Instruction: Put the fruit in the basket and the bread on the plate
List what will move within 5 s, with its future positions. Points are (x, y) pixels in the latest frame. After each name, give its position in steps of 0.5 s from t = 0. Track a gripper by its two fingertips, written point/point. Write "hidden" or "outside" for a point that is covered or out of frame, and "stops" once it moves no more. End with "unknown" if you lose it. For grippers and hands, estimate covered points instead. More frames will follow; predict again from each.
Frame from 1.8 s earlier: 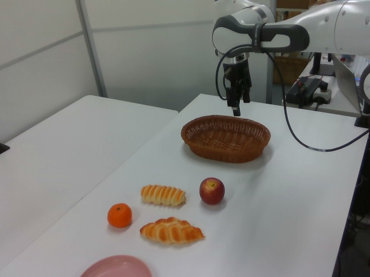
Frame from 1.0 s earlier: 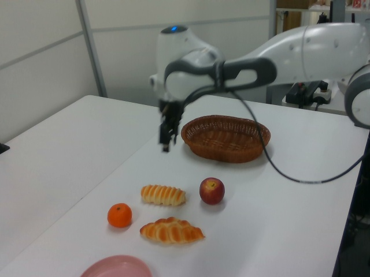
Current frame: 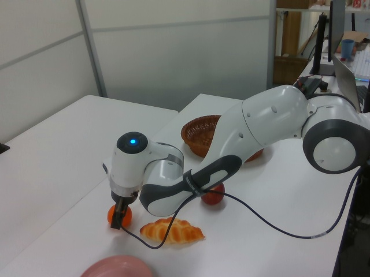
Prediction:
orange: (120, 215) (119, 216) (125, 184) (181, 151) (226, 128) (230, 140) (229, 141) (229, 141) hidden (229, 141) hidden
striped bread roll: hidden (164, 195) (164, 195) (164, 195) (164, 195) (164, 195) (164, 195) (164, 195) (164, 196) (155, 193) (120, 223)
gripper: (126, 202)/(118, 226) (121, 205)/(116, 225) (130, 175)/(120, 192) (192, 113)/(178, 124) (233, 126)/(222, 138) (232, 122)/(220, 136) (203, 130)/(192, 145) (170, 175)/(161, 194) (162, 189)/(157, 205) (156, 189)/(153, 194) (116, 217)/(113, 224)

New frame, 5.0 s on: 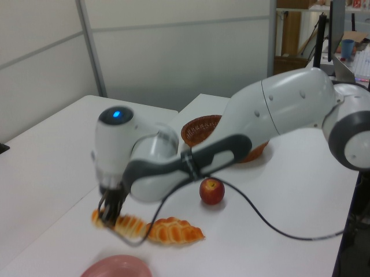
red apple: (212, 191) (212, 191) (212, 191) (212, 191) (212, 191) (217, 187) (221, 183) (220, 153) (216, 130) stops
gripper: (116, 217)/(113, 224) outside (103, 265)/outside (159, 181)/(147, 206) (194, 171)/(187, 192) (218, 173)/(218, 193) (229, 173)/(231, 194) (225, 154)/(220, 168) (232, 121)/(223, 133) (231, 132)/(222, 144) (224, 121)/(212, 132)

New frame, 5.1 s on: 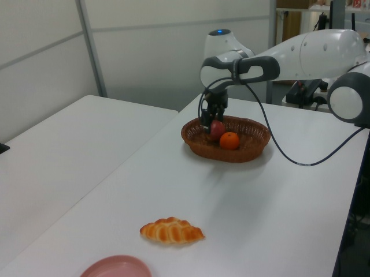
golden croissant: (172, 231) (172, 231) (172, 231) (172, 233) (167, 229) (151, 238) (117, 259) (118, 272) stops
gripper: (220, 121)/(208, 133) (179, 166)/(171, 183) (173, 209)/(166, 233) (176, 221)/(173, 244) (171, 223)/(168, 232) (155, 233)/(154, 237) (123, 252)/(122, 256) (125, 247)/(118, 265) (170, 176)/(158, 200) (232, 115)/(221, 130) (245, 98)/(233, 111)

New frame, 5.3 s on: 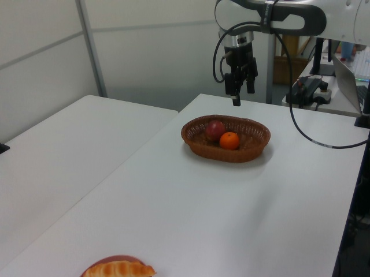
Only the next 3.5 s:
gripper: (251, 93)/(238, 105) (252, 93)/(239, 105) (258, 89)/(244, 100) (257, 91)/(243, 102) (252, 95)/(239, 106) (252, 95)/(239, 106) (252, 97)/(239, 108) (253, 101)/(240, 112)

